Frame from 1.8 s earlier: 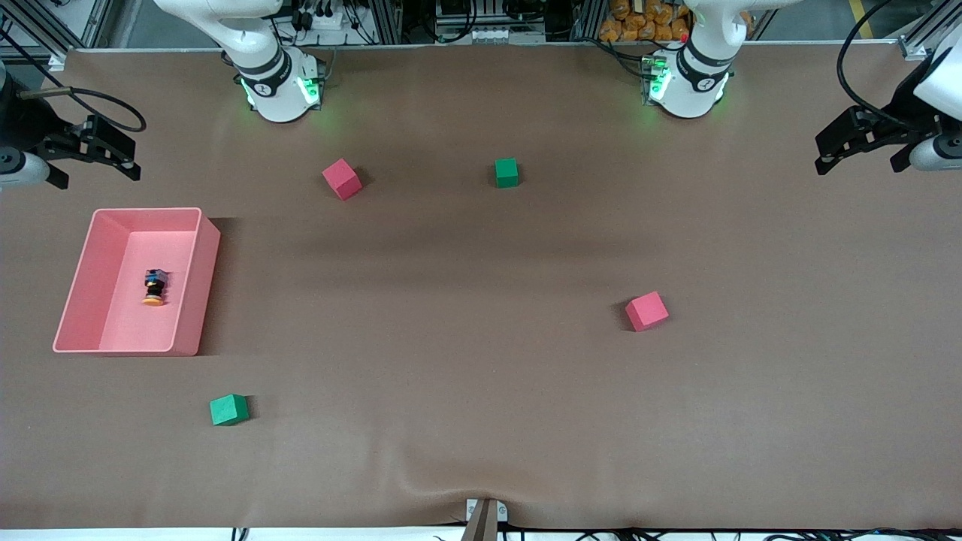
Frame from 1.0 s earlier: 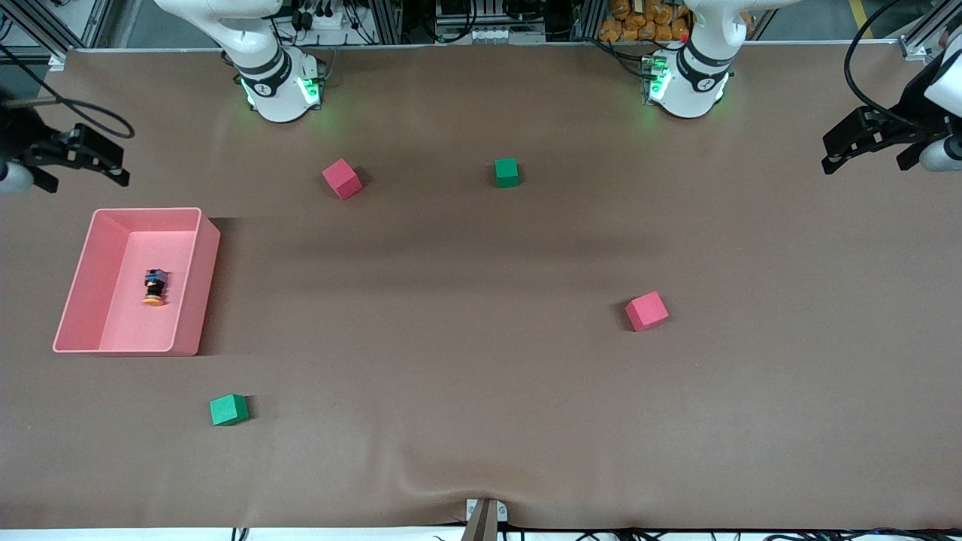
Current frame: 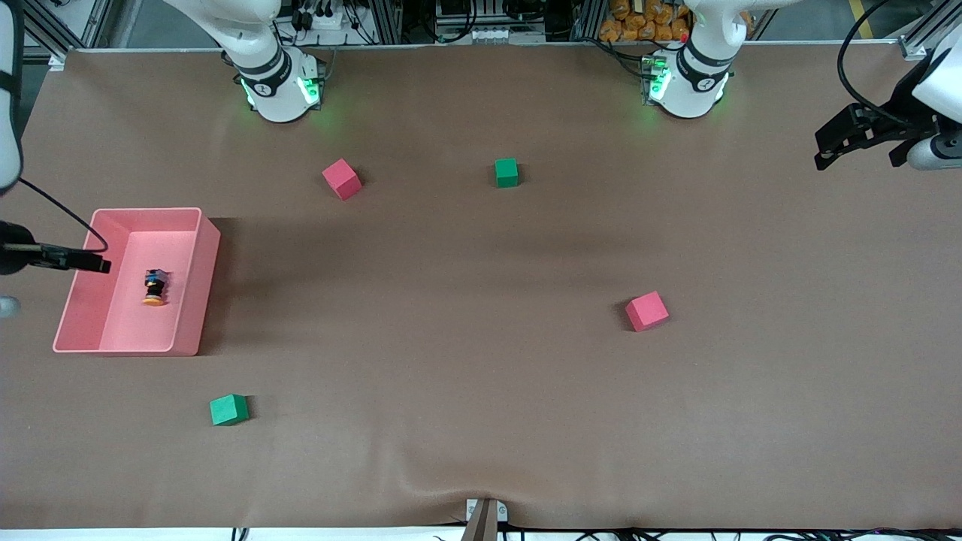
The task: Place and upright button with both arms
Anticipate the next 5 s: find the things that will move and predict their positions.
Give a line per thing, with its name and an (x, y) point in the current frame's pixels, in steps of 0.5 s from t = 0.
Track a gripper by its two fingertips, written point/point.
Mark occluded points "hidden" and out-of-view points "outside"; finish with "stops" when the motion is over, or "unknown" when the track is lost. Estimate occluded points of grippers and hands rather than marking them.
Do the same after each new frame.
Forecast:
black push button with orange cap: (155, 287) (155, 287) (155, 287) (155, 287) (155, 287) (134, 286) (110, 286) (220, 292) (342, 299) (455, 282) (500, 273)
robot's left gripper: (821, 165)/(890, 161) (828, 162)/(899, 157) (828, 161)/(899, 157) (830, 157)/(901, 152) (832, 157)/(903, 152) (830, 155)/(900, 149) stops
robot's right gripper: (58, 261)/(107, 267) (96, 273)/(137, 276) (117, 283)/(154, 282) (131, 285)/(167, 282) (143, 288)/(174, 286) (148, 289)/(160, 288) (110, 287)/(123, 285) (176, 295)/(191, 294) (339, 302)/(354, 300) (462, 284)/(476, 282) (498, 276)/(511, 274)

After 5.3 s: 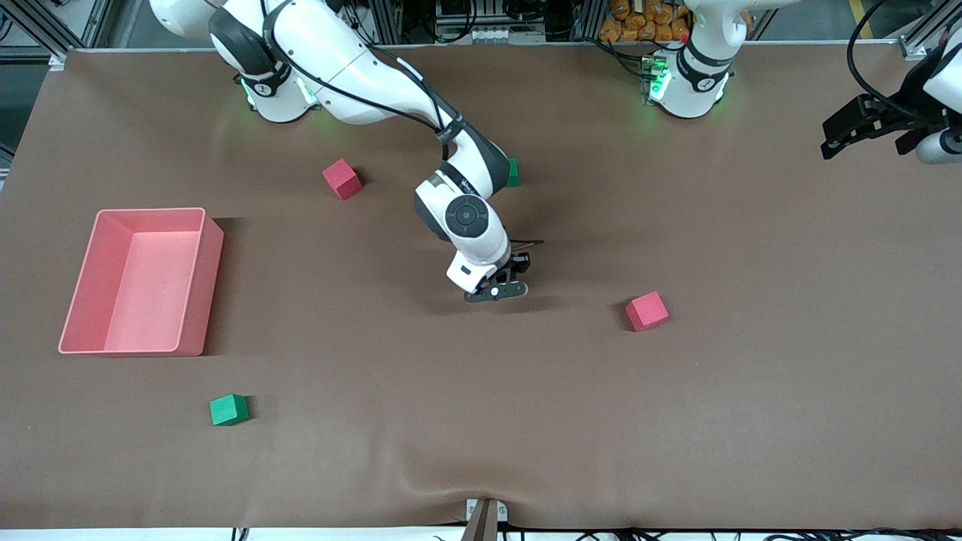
robot's left gripper: (827, 154)/(896, 148) (824, 154)/(893, 149) (774, 171)/(834, 172) (648, 200)/(700, 204) (541, 236)/(588, 234) (513, 256)/(555, 252) (495, 269)/(535, 264) (484, 268)/(523, 263) (484, 271)/(522, 265) (486, 268)/(516, 265) (492, 268)/(513, 266)
robot's right gripper: (495, 278)/(513, 275) (486, 285)/(524, 279) (409, 314)/(454, 316) (275, 319)/(322, 333) (174, 301)/(220, 319) (79, 249)/(131, 260) (67, 190)/(123, 200) (72, 183)/(133, 191) (54, 186)/(122, 186) stops

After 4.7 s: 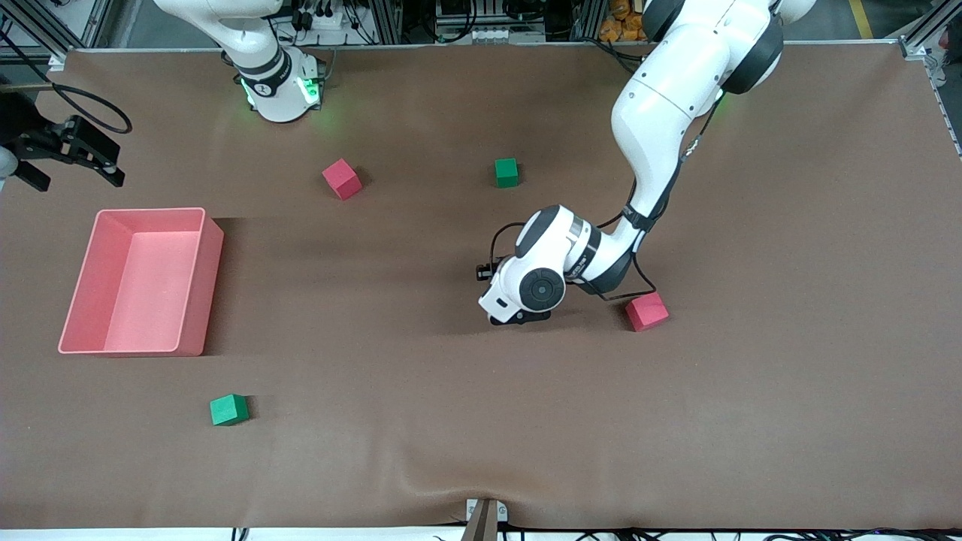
robot's left gripper: (488, 268)/(515, 265) (496, 268)/(510, 267) (491, 271)/(504, 270) (461, 273)/(475, 270) (436, 276)/(450, 273) (421, 278)/(436, 276) (423, 293)/(438, 291) (431, 304)/(446, 303) (440, 305)/(454, 304) (434, 301)/(460, 300) (417, 270)/(454, 263)

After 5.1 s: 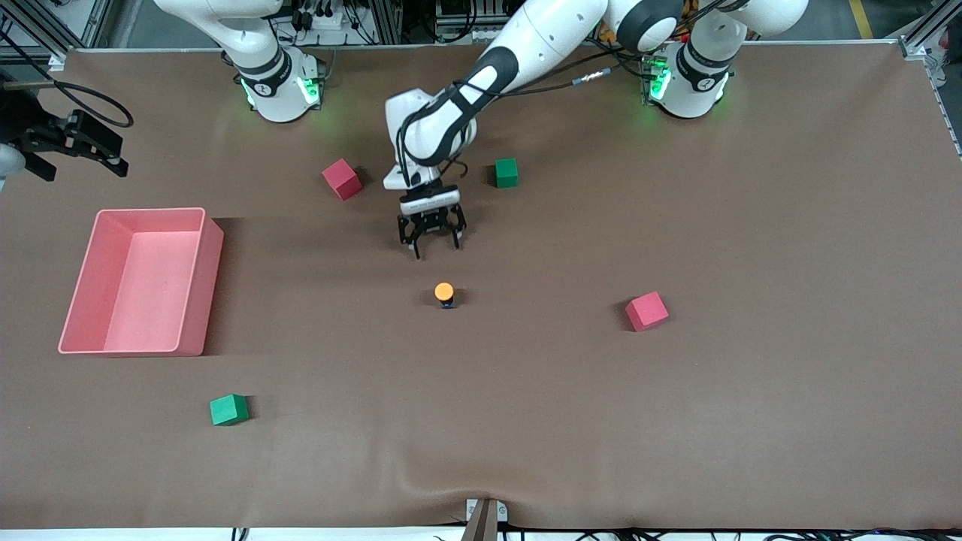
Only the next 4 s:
robot's left gripper: (420, 257)/(456, 247) (413, 209)/(450, 195) (469, 192)/(518, 174) (617, 224)/(679, 214) (736, 249)/(801, 238) (801, 219)/(867, 214) (806, 187)/(871, 181) (803, 175)/(867, 170) (808, 176)/(873, 171)

